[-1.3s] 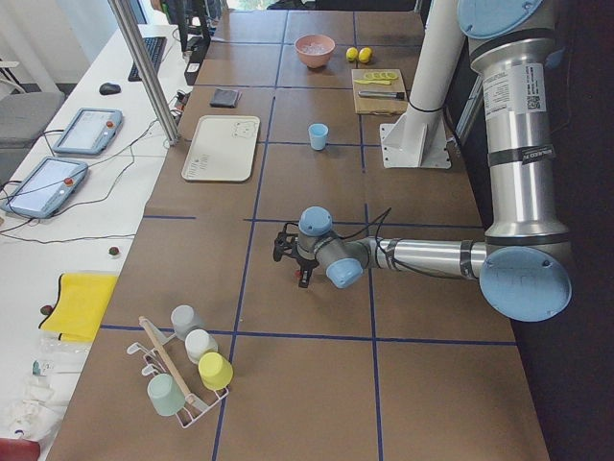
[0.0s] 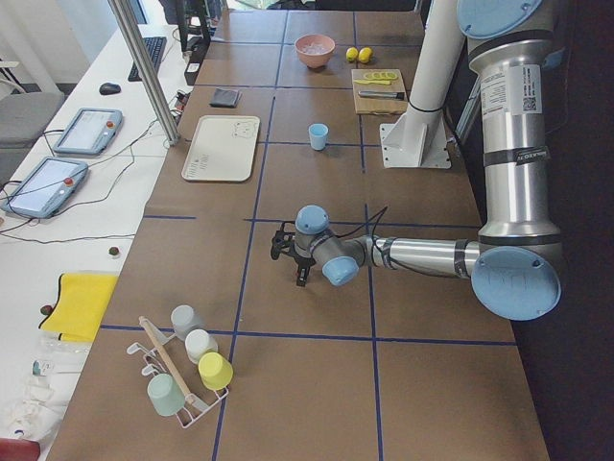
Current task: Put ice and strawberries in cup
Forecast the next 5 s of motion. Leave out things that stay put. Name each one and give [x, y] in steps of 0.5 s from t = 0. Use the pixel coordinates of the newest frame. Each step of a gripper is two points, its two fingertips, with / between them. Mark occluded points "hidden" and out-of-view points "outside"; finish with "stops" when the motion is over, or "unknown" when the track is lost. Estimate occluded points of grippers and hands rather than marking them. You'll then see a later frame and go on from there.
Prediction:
small red strawberry: [299, 275] [299, 275] [299, 246] [299, 213] [306, 173] [317, 129] [317, 118] [317, 113] [317, 120] hidden hidden
robot's left gripper: [302, 283]/[306, 264] [303, 280]/[305, 269] [302, 267]/[303, 259] [303, 227]/[304, 219] [302, 172]/[303, 164] [321, 132]/[321, 126] [325, 113]/[324, 107] [321, 116]/[320, 111] [321, 125]/[320, 120] [322, 126]/[321, 118] [324, 127]/[321, 112]

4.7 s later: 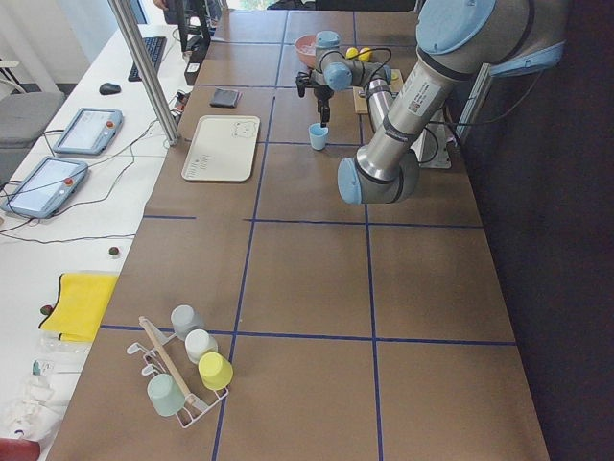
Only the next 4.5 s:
robot's left gripper: [323, 127]/[321, 113] [322, 133]/[321, 118] [301, 167]/[307, 150] [276, 216]/[288, 194] [269, 294]/[283, 264] [291, 343]/[300, 307] [301, 356]/[307, 319] [297, 351]/[304, 315] stops

